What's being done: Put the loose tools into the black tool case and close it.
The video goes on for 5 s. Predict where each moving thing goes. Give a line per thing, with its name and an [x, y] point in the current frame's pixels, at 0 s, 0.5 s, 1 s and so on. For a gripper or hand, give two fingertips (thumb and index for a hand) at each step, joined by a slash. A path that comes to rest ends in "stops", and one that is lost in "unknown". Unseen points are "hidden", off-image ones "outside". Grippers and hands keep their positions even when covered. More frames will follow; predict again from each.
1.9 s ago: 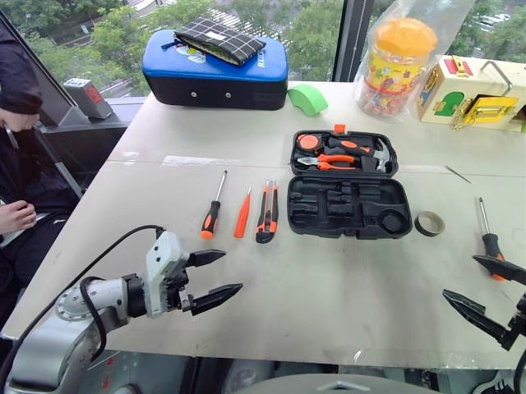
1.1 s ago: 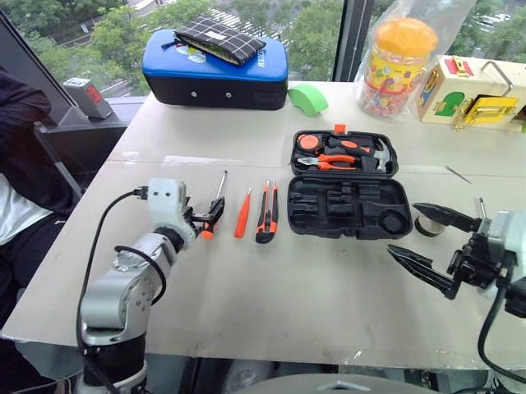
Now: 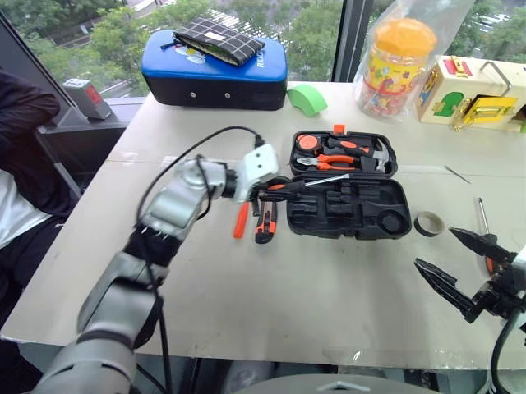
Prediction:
black and orange screwdriver: [302, 184] [326, 184] [320, 181] [322, 181] [322, 181] [322, 181] [319, 182] [321, 182] [322, 182] [326, 183] [328, 184]
left gripper: [297, 182]/[300, 194] [317, 180]/[317, 188] [309, 171]/[309, 181] [320, 145]/[318, 164] [323, 169]/[321, 177] [316, 178]/[314, 184] [307, 181]/[306, 187] [309, 181]/[308, 186] [319, 168]/[318, 174] [327, 171]/[327, 177] [333, 181]/[333, 193]
right gripper: [449, 229]/[414, 260] [460, 220]/[417, 251] [462, 222]/[417, 252] [462, 226]/[417, 255] [465, 231]/[421, 259] [466, 231]/[421, 259] [459, 227]/[415, 257] [451, 223]/[407, 253] [443, 219]/[401, 249] [438, 216]/[396, 246] [445, 220]/[405, 246]
hand on the right: outside outside outside outside outside outside outside outside outside [1, 141]/[4, 138] [9, 147]/[15, 146]

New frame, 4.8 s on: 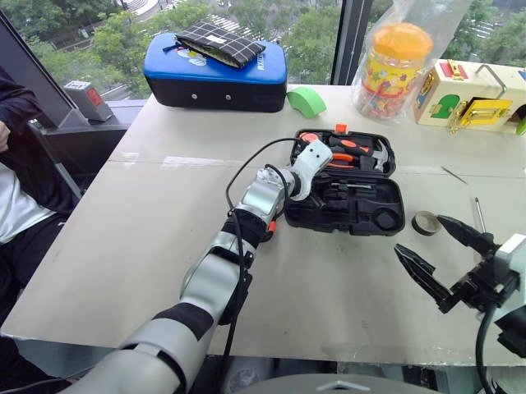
black and orange screwdriver: [488, 243] [489, 243] [489, 242] [468, 218] [403, 175] [357, 187] [358, 188] [356, 192] [354, 196] stops
left gripper: [330, 177]/[330, 183] [336, 188]/[338, 207] [341, 198]/[346, 231] [332, 200]/[342, 238] [290, 198]/[307, 230] [257, 210]/[275, 243] [256, 210]/[276, 242] [255, 209]/[275, 241] [254, 209]/[274, 241] stops
right gripper: [436, 216]/[394, 245] [460, 226]/[421, 246] [484, 237]/[448, 246] [474, 216]/[448, 220] [405, 169]/[396, 175] [362, 182]/[359, 193] [364, 184]/[362, 195] [361, 187]/[359, 198] [359, 191]/[355, 201] [357, 179]/[353, 188] [351, 173]/[348, 179]
hand on the right: [1, 148]/[6, 148] [20, 146]/[28, 144] [40, 144]/[50, 141] [35, 146]/[46, 145] [2, 152]/[10, 156] outside outside outside outside outside outside

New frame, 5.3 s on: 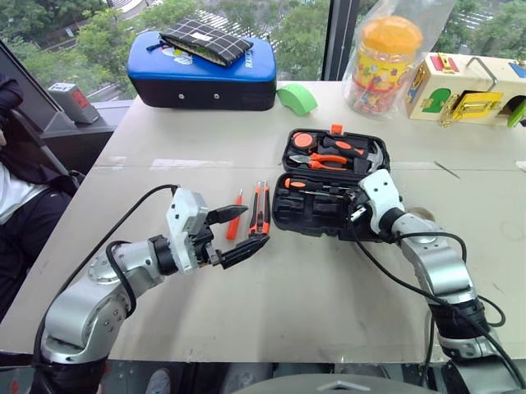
orange voltage tester pen: [234, 217] [237, 217] [238, 215] [241, 193] [275, 183] [316, 199] stops
left gripper: [248, 208]/[270, 236] [233, 202]/[260, 221] [219, 218]/[247, 216] [232, 195]/[246, 198] [269, 182]/[274, 189] [306, 195]/[306, 205] [302, 192]/[303, 199] [302, 188]/[302, 192] [313, 189]/[312, 193] [319, 184]/[318, 189] [320, 190]/[319, 194]
right gripper: [346, 193]/[344, 198] [347, 185]/[344, 190] [353, 213]/[344, 259] [367, 216]/[353, 261] [390, 224]/[369, 268] [421, 231]/[390, 273] [420, 231]/[388, 270] [417, 229]/[385, 267] [415, 229]/[382, 267] stops
hand on the right: [1, 144]/[4, 144] [7, 146]/[16, 149] [12, 143]/[21, 146] [21, 138]/[30, 141] [19, 137]/[29, 141] [5, 144]/[14, 148] outside outside outside [1, 130]/[3, 126] [2, 132]/[8, 129]

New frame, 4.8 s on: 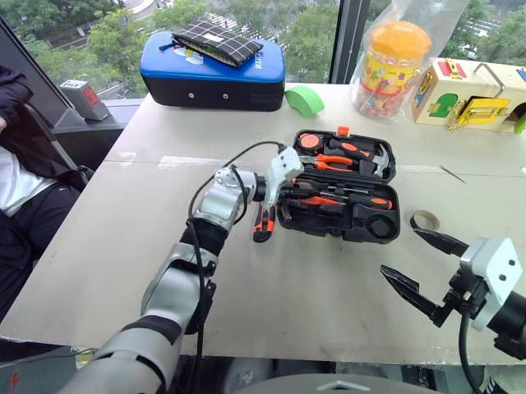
orange and black utility knife: [265, 212] [267, 212] [261, 213] [269, 212] [266, 212] [263, 210] [261, 209] [299, 200] [329, 213] [328, 216] [328, 218]
left gripper: [320, 190]/[319, 195] [321, 190]/[320, 194] [284, 157]/[288, 161] [254, 215]/[284, 215] [252, 219]/[280, 220] [252, 218]/[273, 220] [251, 217]/[266, 221] [283, 195]/[286, 210] [311, 201]/[306, 220] [311, 205]/[307, 218] [313, 207]/[310, 216]
right gripper: [413, 230]/[380, 267] [414, 235]/[381, 271] [408, 230]/[376, 268] [400, 222]/[373, 263] [398, 222]/[373, 263] [393, 223]/[370, 267] [388, 223]/[367, 270] [400, 226]/[377, 271] [427, 231]/[400, 275] [437, 231]/[408, 275] [431, 229]/[403, 272]
hand on the right: [1, 130]/[3, 126] [5, 135]/[14, 134] [2, 140]/[8, 140] [1, 126]/[6, 128] [1, 134]/[4, 134] [5, 137]/[11, 138] [10, 140]/[19, 143] [6, 134]/[13, 136] [1, 135]/[5, 137] stops

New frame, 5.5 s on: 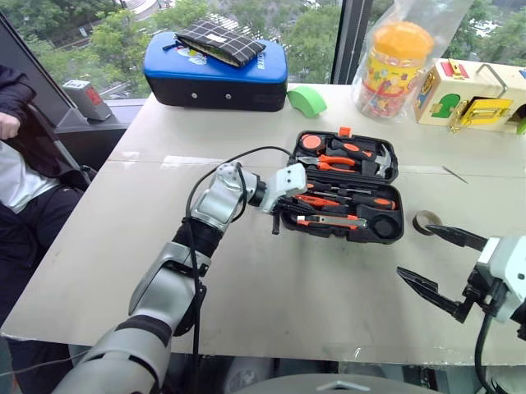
black and orange screwdriver: [328, 186] [332, 189] [330, 188] [327, 187] [327, 187] [328, 186] [329, 186] [328, 186] [323, 193] [314, 208] [313, 234]
black and orange screwdriver: [360, 200] [363, 202] [362, 201] [360, 200] [361, 200] [361, 199] [363, 200] [362, 200] [358, 207] [350, 223] [351, 241]
orange voltage tester pen: [316, 200] [319, 202] [317, 201] [316, 200] [316, 200] [316, 200] [317, 200] [316, 200] [311, 207] [303, 225] [304, 254]
orange and black utility knife: [328, 221] [331, 223] [329, 222] [327, 221] [328, 220] [328, 220] [329, 220] [328, 220] [324, 228] [316, 248] [321, 277]
roll of black tape: [427, 222] [431, 225] [429, 223] [419, 220] [398, 215] [390, 219] [389, 226] [387, 227] [384, 234] [380, 252] [390, 271]
black tool case: [344, 188] [348, 189] [346, 188] [344, 188] [344, 187] [345, 187] [346, 187] [345, 187] [341, 192] [334, 207] [333, 229]
left gripper: [316, 209]/[313, 213] [334, 209]/[332, 214] [342, 206]/[344, 226] [323, 207]/[330, 235] [297, 217]/[304, 246] [287, 221]/[295, 249] [281, 206]/[295, 228] [287, 170]/[295, 182] [291, 153]/[292, 160] [283, 171]/[283, 179] [274, 198]/[274, 205]
right gripper: [425, 227]/[397, 268] [431, 221]/[400, 258] [428, 214]/[406, 237] [411, 214]/[399, 230] [390, 212]/[382, 227] [384, 216]/[378, 231] [380, 211]/[372, 227] [384, 179]/[380, 189] [392, 167]/[390, 173] [387, 177]/[386, 183] [379, 186]/[378, 193]

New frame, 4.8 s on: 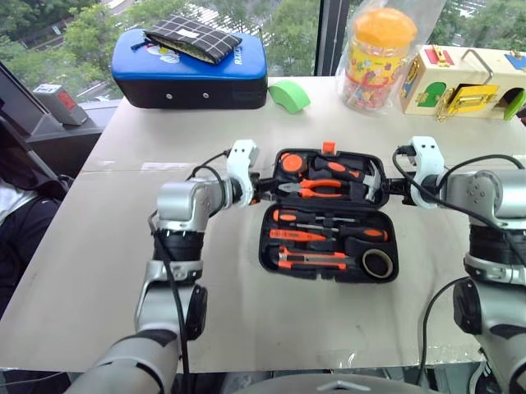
black and orange screwdriver: [308, 218] [309, 223] [303, 204] [298, 243] [300, 209] [298, 217] hidden hidden hidden hidden hidden
black and orange screwdriver: [346, 232] [346, 231] [339, 215] [334, 261] [333, 224] [331, 233] hidden hidden hidden hidden hidden
orange voltage tester pen: [298, 236] [299, 243] [292, 223] [283, 263] [285, 227] [283, 235] hidden hidden hidden hidden hidden
orange and black utility knife: [311, 259] [316, 266] [307, 246] [295, 290] [298, 250] [294, 259] hidden hidden hidden hidden hidden
roll of black tape: [377, 263] [382, 261] [369, 244] [363, 298] [360, 256] [358, 267] hidden hidden hidden hidden hidden
black tool case: [330, 216] [329, 214] [321, 188] [319, 235] [320, 198] [318, 214] [314, 235] [311, 253] [306, 226] [307, 206] [306, 207]
left gripper: [278, 181]/[278, 190] [269, 184]/[272, 190] [261, 162]/[268, 164] [257, 198]/[260, 203] [259, 167]/[262, 172] [253, 182]/[256, 189] [243, 210]/[244, 220] [232, 241]/[231, 255] [254, 246]/[255, 251] [279, 208]/[279, 213] [282, 212]/[282, 217]
right gripper: [384, 183]/[383, 190] [380, 177]/[378, 183] [382, 161]/[379, 166] [390, 210]/[385, 215] [385, 178]/[381, 183] [387, 198]/[383, 204] [382, 250]/[379, 257] [372, 318]/[371, 325] [357, 259]/[354, 264] [364, 219]/[362, 224] [336, 240]/[334, 245]

